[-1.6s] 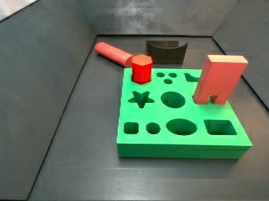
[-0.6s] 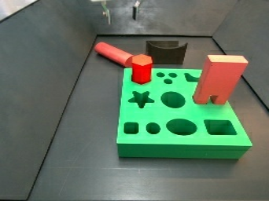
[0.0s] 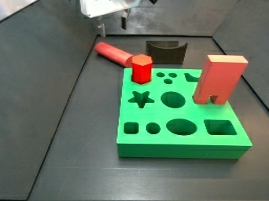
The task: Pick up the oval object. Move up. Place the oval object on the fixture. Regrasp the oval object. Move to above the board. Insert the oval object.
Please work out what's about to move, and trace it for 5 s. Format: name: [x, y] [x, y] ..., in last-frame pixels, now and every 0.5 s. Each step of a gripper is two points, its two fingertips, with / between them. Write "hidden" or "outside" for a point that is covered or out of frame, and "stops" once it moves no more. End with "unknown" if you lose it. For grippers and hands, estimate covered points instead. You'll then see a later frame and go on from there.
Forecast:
red oval peg: [115, 55] [115, 55] [115, 55] [115, 55] [115, 55] [114, 54] [114, 54] [114, 48] [115, 34] [114, 21] [114, 7]
gripper: [124, 30]/[106, 36] [120, 34]/[104, 41] [115, 39]/[98, 47] [114, 46]/[97, 54] [113, 50]/[97, 57] [108, 52]/[101, 55] [107, 52]/[100, 55] [107, 46]/[100, 50] [107, 36]/[99, 39] [106, 24]/[98, 27] [104, 9]/[95, 11]

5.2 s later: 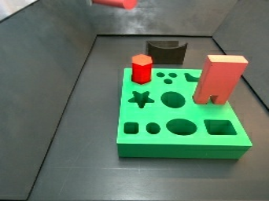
red oval peg: [113, 2] [118, 2] [126, 2] [137, 3] [147, 2] [153, 1] [160, 2] [166, 6] [169, 17] [168, 32] [167, 44]
gripper: [103, 2]/[94, 4] [113, 1]/[101, 3] [127, 3]/[115, 4] [142, 5]/[128, 6] [152, 3]/[139, 4] [160, 2]/[148, 2] [169, 2]/[157, 2] [173, 11]/[161, 11] [171, 33]/[160, 32] [170, 51]/[160, 51] [177, 52]/[154, 52]

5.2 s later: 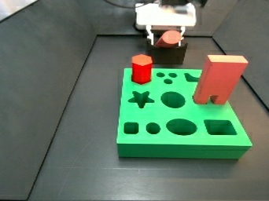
gripper: [179, 46]/[155, 46] [182, 28]/[157, 29] [174, 24]/[149, 24] [159, 24]/[134, 24] [148, 31]/[121, 29] [144, 45]/[119, 38] [141, 48]/[123, 36] [138, 49]/[128, 33] [135, 50]/[133, 30] [138, 50]/[138, 28] [149, 50]/[149, 28]

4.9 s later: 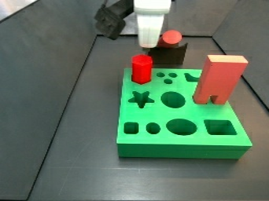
gripper: [147, 50]/[147, 28] [157, 50]/[156, 29] [165, 50]/[164, 29] [171, 51]/[170, 29] stops

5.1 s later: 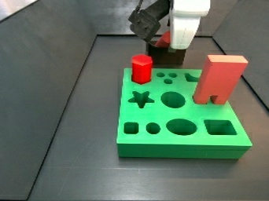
red oval peg: [167, 44] [166, 29] [164, 14] [162, 3] [153, 1] [137, 2] [124, 4] [125, 6] [129, 8] [133, 10] [139, 15]
gripper: [172, 51]/[171, 29] [171, 32]/[170, 23] [168, 8]/outside outside outside outside outside outside outside outside outside

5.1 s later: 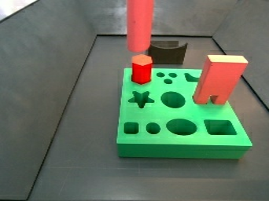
red oval peg: [140, 16] [140, 23] [150, 33] [162, 47] [171, 58] [179, 68] [185, 79] [192, 88] [189, 90] [188, 95] [188, 102]
gripper: outside outside outside [180, 21]/[159, 15] [180, 44]/[168, 34] [188, 56]/[178, 45] [194, 71]/[184, 58] [204, 81]/[193, 68] [203, 83]/[193, 69] [191, 91]/[183, 76] [195, 106]/[187, 90]

